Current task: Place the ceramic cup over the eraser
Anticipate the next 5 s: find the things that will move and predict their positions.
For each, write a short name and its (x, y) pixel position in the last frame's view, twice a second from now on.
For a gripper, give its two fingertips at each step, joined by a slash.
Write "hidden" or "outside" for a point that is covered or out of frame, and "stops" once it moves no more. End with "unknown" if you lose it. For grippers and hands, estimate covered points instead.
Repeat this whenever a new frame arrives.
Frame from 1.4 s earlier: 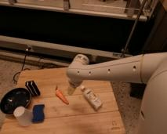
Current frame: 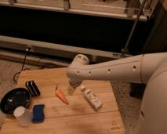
white cup: (23, 116) (23, 116) (23, 116) (23, 116) (23, 116) (23, 116) (24, 116) (26, 112) (28, 104) (26, 92) (26, 85)
robot's right gripper: (69, 92)/(77, 76) (69, 92)/(77, 76) (54, 98)/(59, 78) (30, 115)/(30, 92) (22, 123)/(20, 100) (22, 123)/(19, 102) (18, 119)/(17, 108) (20, 111)/(20, 107) (21, 103)/(20, 99) (18, 89)/(17, 85) (17, 80)/(17, 76)

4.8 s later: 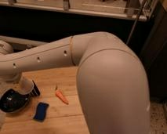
white cup: (25, 84) (28, 85) (31, 86) (34, 87) (36, 86) (37, 85) (38, 84) (37, 87) stops
black bowl: (14, 100) (15, 99) (16, 97) (16, 96) (15, 98) (14, 99) (13, 101) stops
robot's right gripper: (17, 82)/(17, 78) (20, 80)/(20, 76) (26, 84)/(26, 81) (30, 85)/(31, 82) (31, 84)/(32, 81) (34, 83)/(35, 80) (36, 82)/(37, 79) (32, 86)/(33, 83) (30, 92)/(32, 80) (31, 94)/(34, 78) (31, 91)/(35, 75)

